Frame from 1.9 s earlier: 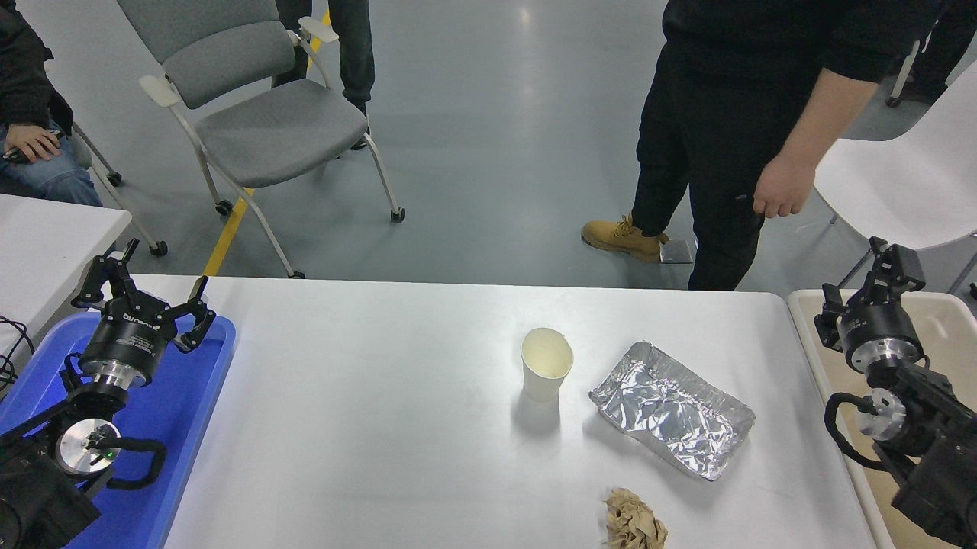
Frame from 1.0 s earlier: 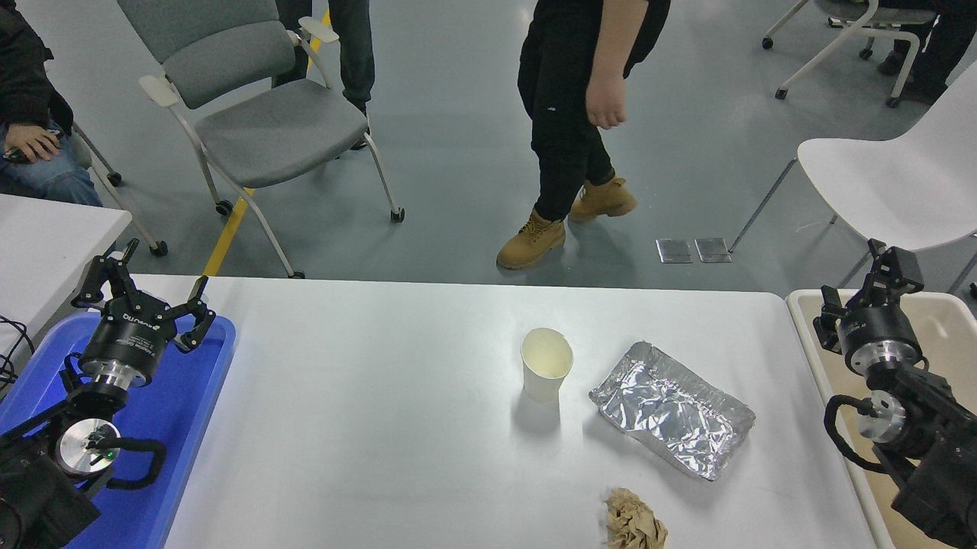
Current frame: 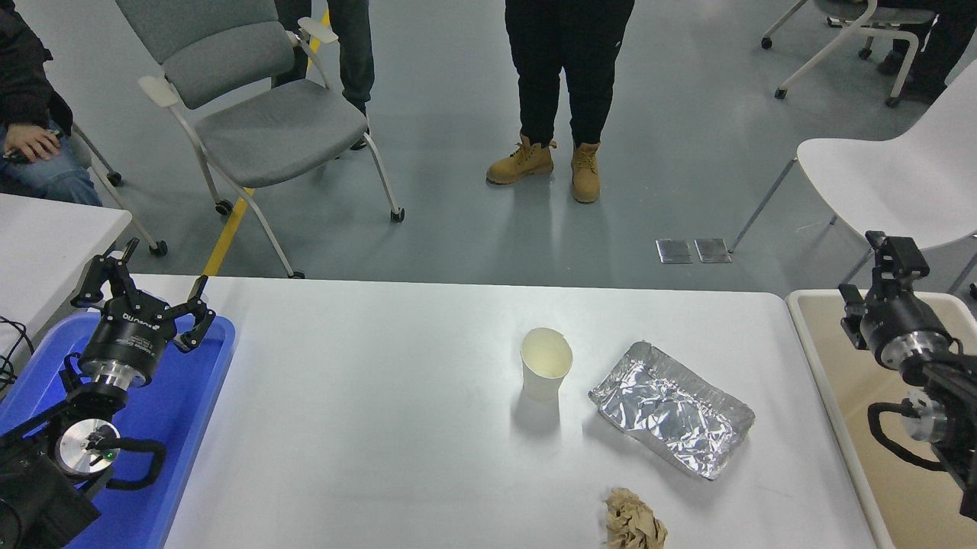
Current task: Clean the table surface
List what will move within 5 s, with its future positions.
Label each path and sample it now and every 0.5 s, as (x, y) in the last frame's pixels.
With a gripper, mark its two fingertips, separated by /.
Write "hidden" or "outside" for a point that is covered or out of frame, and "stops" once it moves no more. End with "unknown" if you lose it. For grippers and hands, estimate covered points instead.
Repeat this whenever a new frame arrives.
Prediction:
robot's right gripper: (872, 231)/(845, 279) (825, 242)/(849, 283) (784, 283)/(831, 296) (733, 315)/(779, 324) (661, 318)/(707, 318) (603, 320)/(652, 319) (566, 340)/(618, 342) (532, 349)/(581, 348) (547, 355)/(592, 353) (550, 363)/(593, 360) (558, 367)/(567, 366)

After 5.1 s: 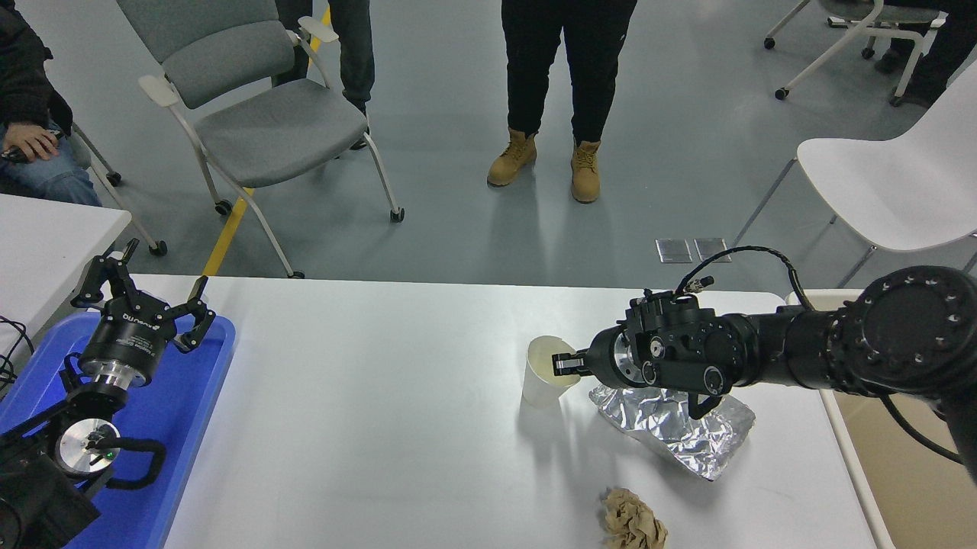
white paper cup: (548, 369) (554, 362) (592, 312) (693, 231) (814, 166) (930, 224) hidden hidden (954, 412) (940, 421) (926, 427)
robot's right gripper: (560, 368)/(564, 367) (561, 371)/(561, 371) (592, 321)/(592, 321) (711, 235)/(711, 235) (831, 156)/(831, 156) (975, 215)/(975, 215) outside outside outside (967, 432)/(967, 432) (933, 444)/(933, 444)

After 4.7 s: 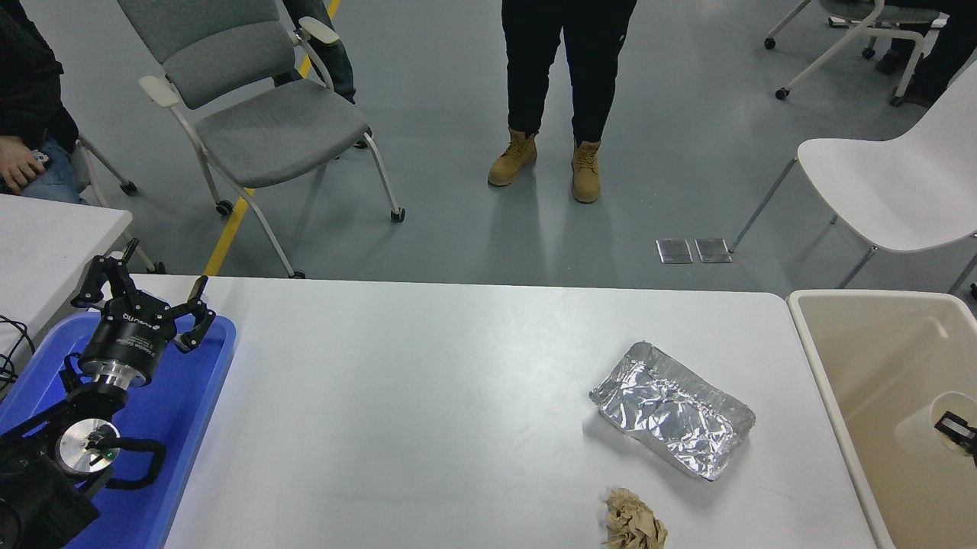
robot's right gripper: (952, 439)/(952, 439) (927, 444)/(927, 444) (919, 403)/outside (954, 314)/outside outside outside (964, 25)/(902, 94) (893, 117)/(831, 170) (863, 212)/(806, 254) (858, 224)/(801, 265) (873, 189)/(816, 234)

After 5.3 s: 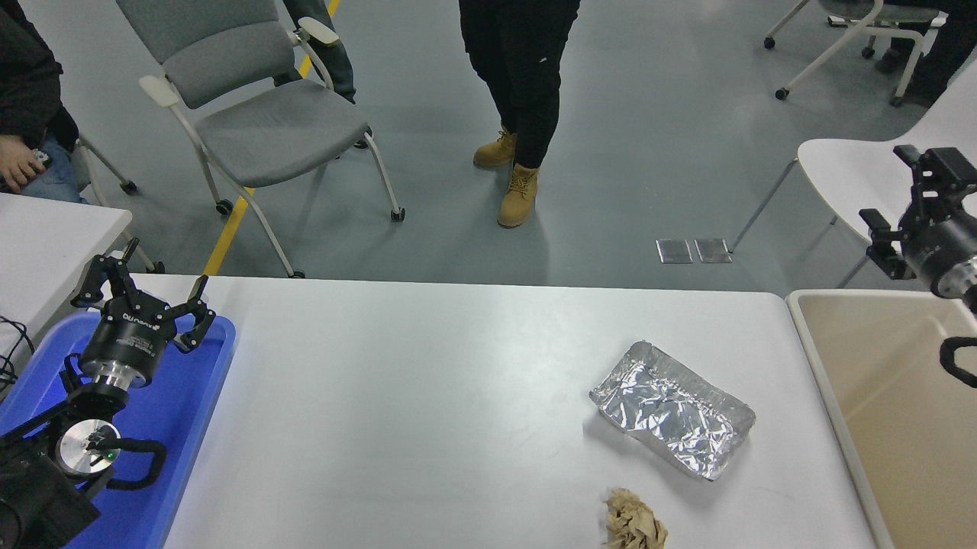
aluminum foil tray: (672, 410) (672, 410) (672, 410) (672, 410) (672, 410) (672, 410) (672, 410) (670, 411) (665, 403) (670, 380) (700, 324)
robot's right gripper: (897, 146)/(856, 203) (856, 157)/(866, 209) (784, 198)/(830, 211) (702, 299)/(744, 283) (665, 366)/(702, 341) (671, 391)/(705, 366) (667, 393)/(697, 371) (672, 391)/(681, 384) (679, 393)/(679, 393) (677, 380)/(677, 380) (718, 314)/(718, 314)

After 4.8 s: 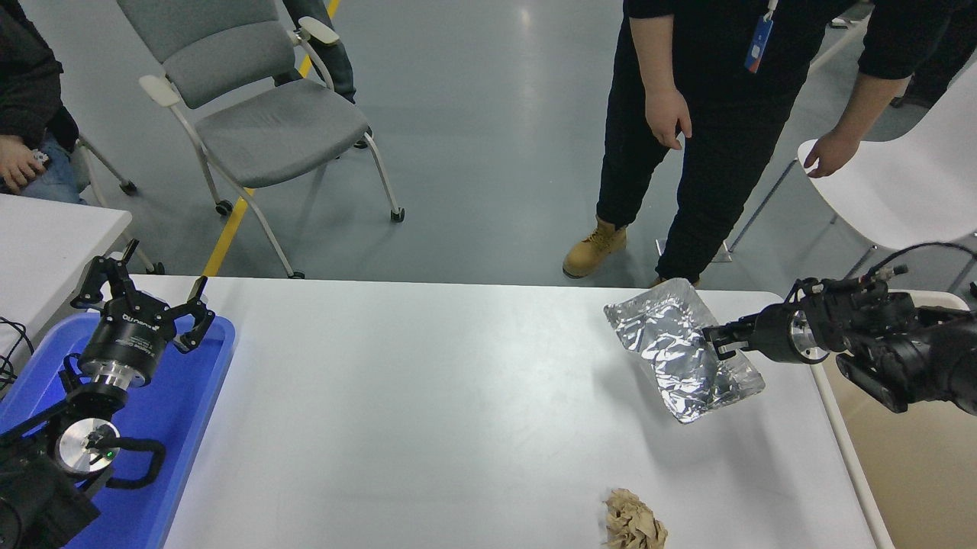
aluminum foil tray: (681, 349) (732, 283) (775, 230) (872, 238) (944, 270) (960, 336) (947, 383) (932, 405) (911, 413) (892, 425) hidden
robot's right gripper: (698, 344)/(698, 344) (754, 277)/(754, 277) (791, 237)/(791, 237) (892, 231)/(892, 231) outside outside outside outside (950, 435)/(950, 435) (938, 412)/outside (944, 380)/outside

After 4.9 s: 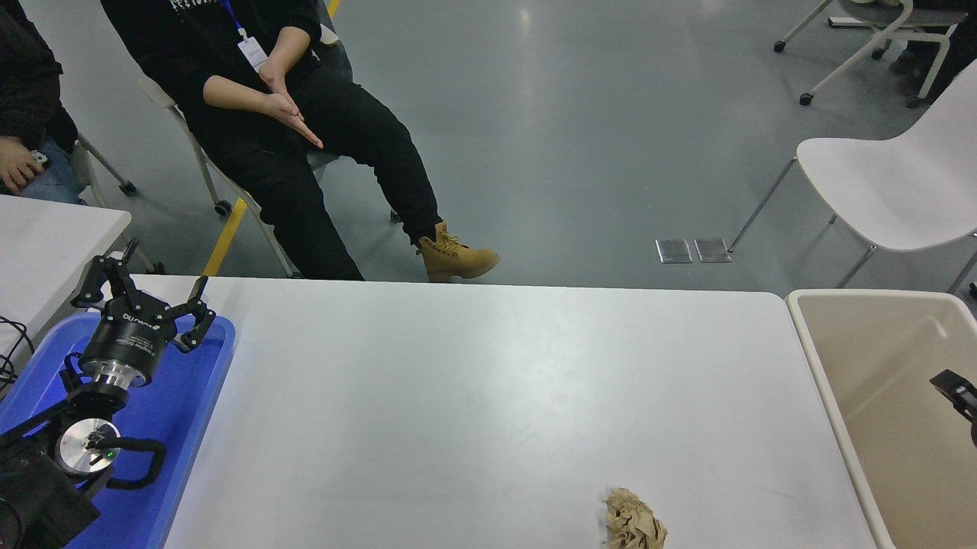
robot's right gripper: (941, 394)/outside (957, 298)/outside outside outside/(951, 98) (972, 21)/(896, 87) (900, 105)/(831, 156) (857, 181)/(795, 224) (884, 176)/(821, 221) (929, 144)/(889, 207) (841, 197)/(869, 243) (731, 323)/(779, 324)

